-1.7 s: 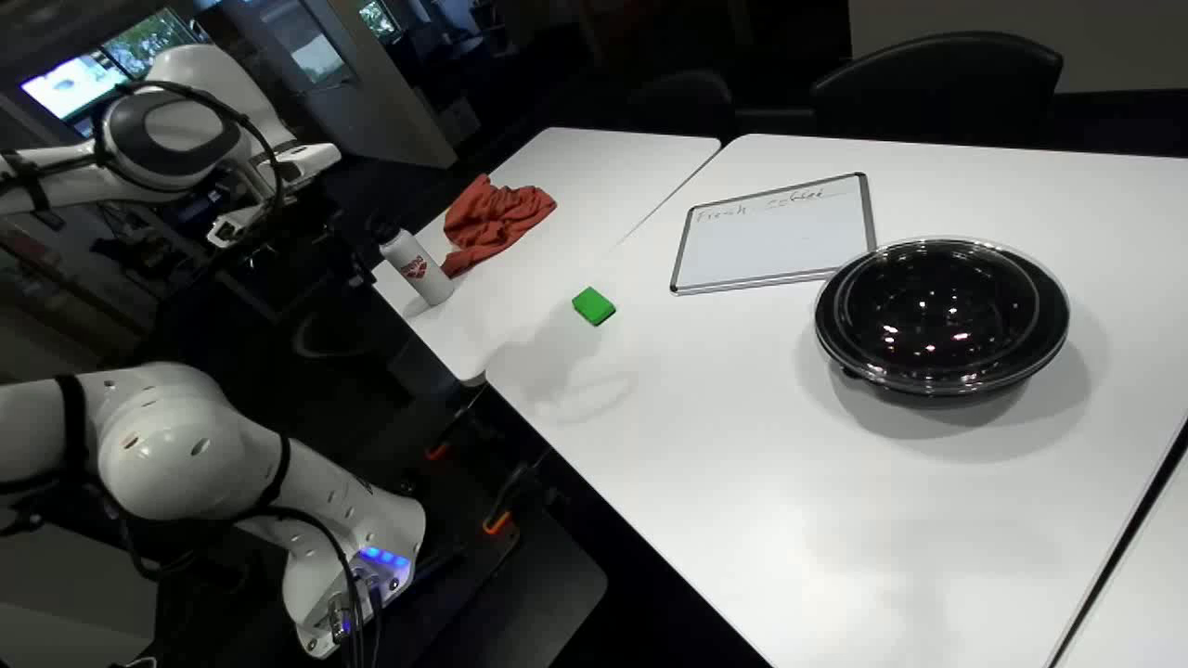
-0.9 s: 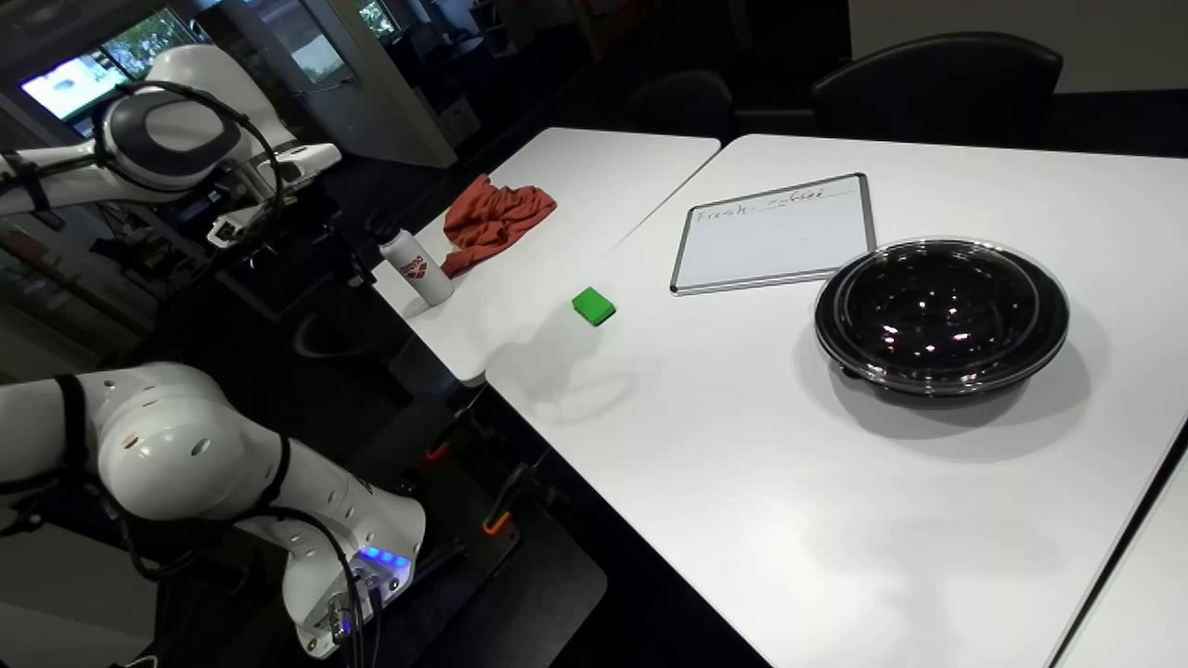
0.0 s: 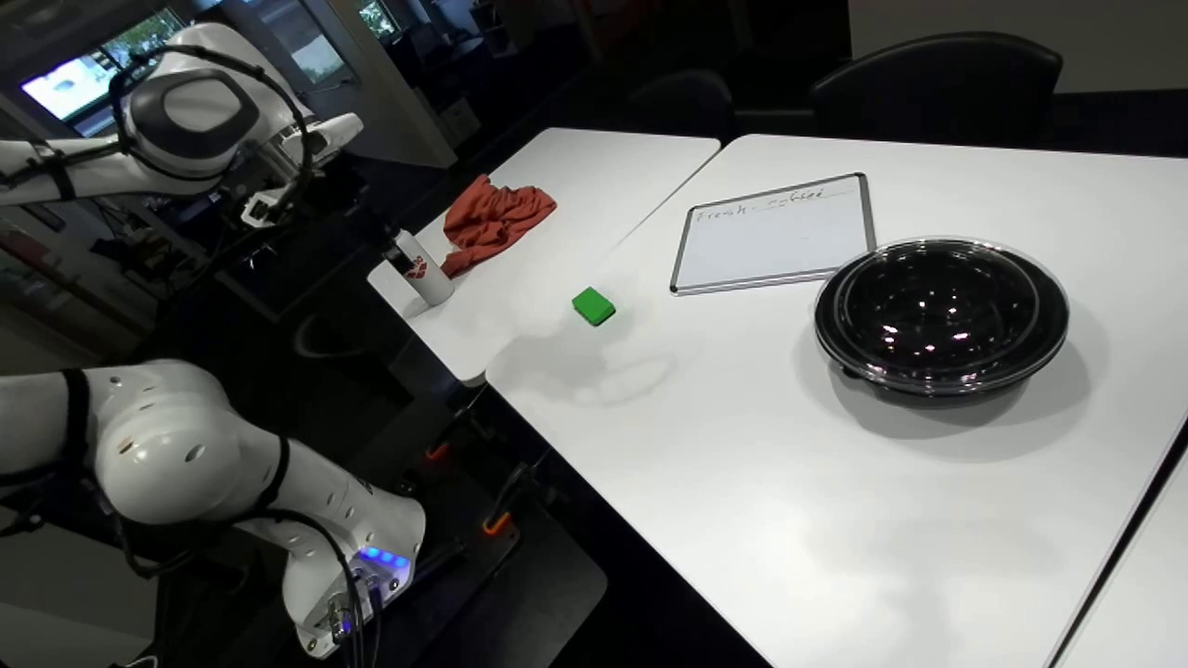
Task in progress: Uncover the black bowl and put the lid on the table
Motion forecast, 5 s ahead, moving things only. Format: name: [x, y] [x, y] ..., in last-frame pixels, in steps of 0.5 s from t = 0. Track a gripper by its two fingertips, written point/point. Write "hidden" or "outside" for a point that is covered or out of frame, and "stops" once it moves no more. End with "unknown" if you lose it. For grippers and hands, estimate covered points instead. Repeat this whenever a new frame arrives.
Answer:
gripper: [411, 268]/[405, 262] [519, 226]/[499, 233] [578, 215]/[549, 226] [629, 196]/[595, 213] [745, 212]/[694, 227] [772, 227]/[719, 237] [787, 234]/[732, 244] [820, 269]/[762, 275] [812, 285]/[755, 287] [816, 294]/[758, 293] [823, 300]/[765, 297]

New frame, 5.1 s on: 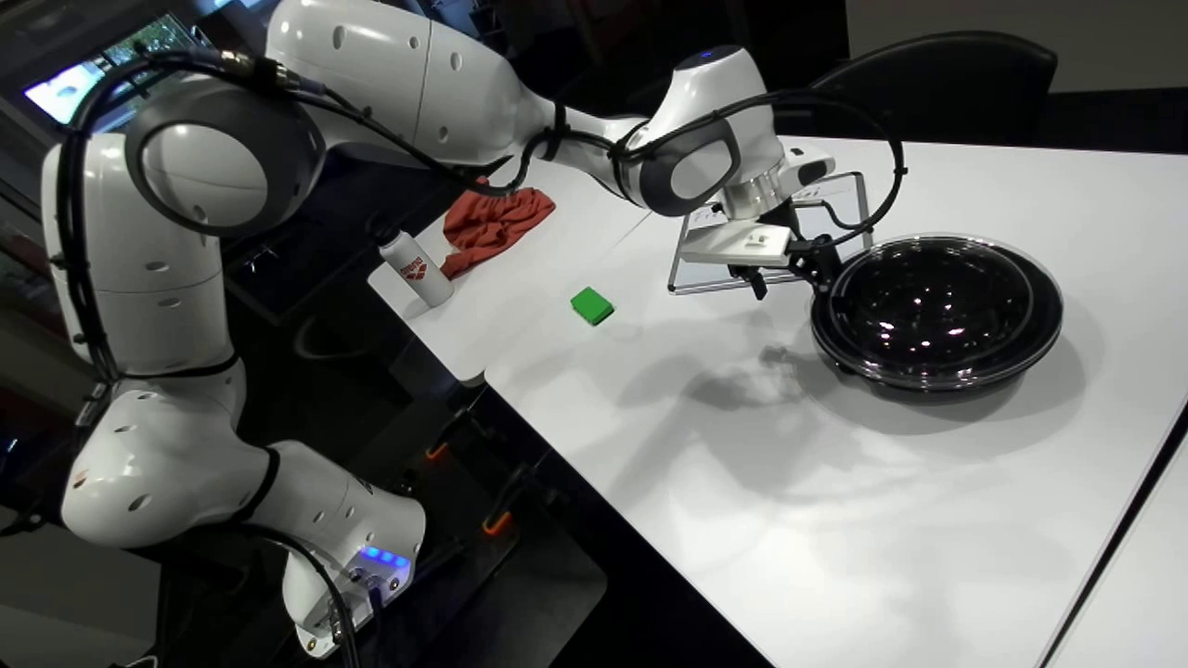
clear plastic lid: [941, 314] [932, 310] [932, 317] [932, 325] [938, 322] [942, 297] [930, 276] [944, 264] [909, 276] [794, 318] [740, 354]
gripper: [823, 301]/[766, 297] [817, 306]/[786, 303] [816, 307]/[797, 306] [817, 310]/[809, 309] [823, 303]/[817, 302] [832, 267]/[825, 266] [829, 234]/[822, 234] [826, 218]/[820, 219] [794, 232]/[789, 233] [710, 271]/[707, 272] [646, 317]/[644, 317]

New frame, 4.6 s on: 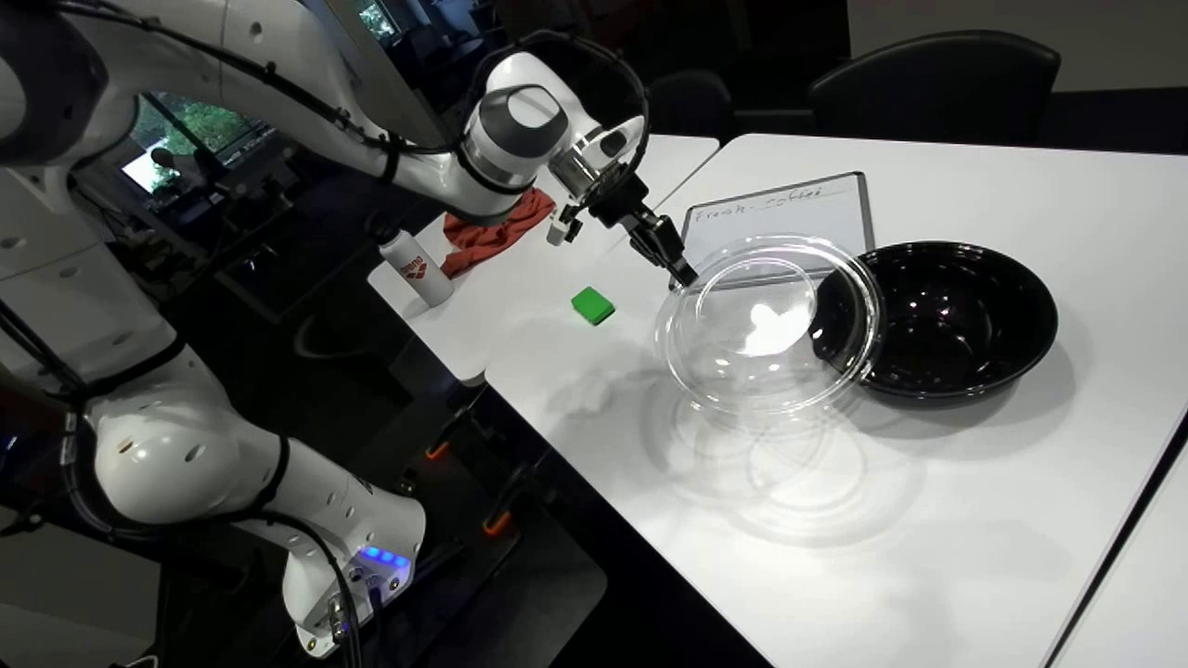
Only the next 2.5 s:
clear plastic lid: [769, 327] [733, 361] [697, 395] [684, 420] [702, 426] [705, 427]
gripper: [693, 281]/[690, 282] [639, 325]/[637, 324] [621, 350]/[620, 350] [634, 362]/[633, 362] [649, 361]/[642, 358] [660, 338]/[642, 329]

